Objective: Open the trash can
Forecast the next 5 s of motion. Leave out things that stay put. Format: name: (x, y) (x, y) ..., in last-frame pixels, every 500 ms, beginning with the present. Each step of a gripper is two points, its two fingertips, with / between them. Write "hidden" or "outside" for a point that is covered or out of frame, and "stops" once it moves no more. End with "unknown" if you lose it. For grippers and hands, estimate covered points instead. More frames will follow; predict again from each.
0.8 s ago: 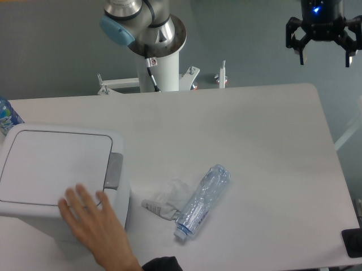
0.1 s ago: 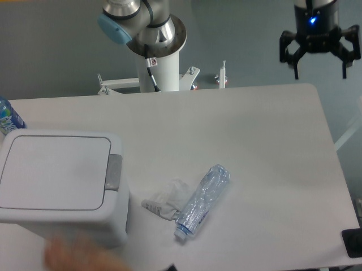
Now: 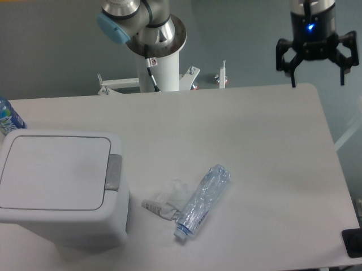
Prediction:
gripper: (341, 83)/(295, 85) (320, 104)/(273, 109) (290, 127)/(245, 133) (227, 155)/(182, 156) (183, 169)/(139, 167) (168, 171)/(125, 168) (165, 172)/(122, 168) (161, 175)/(118, 172) (161, 177)/(119, 173) (161, 178)/(119, 175) (165, 176)/(119, 171)

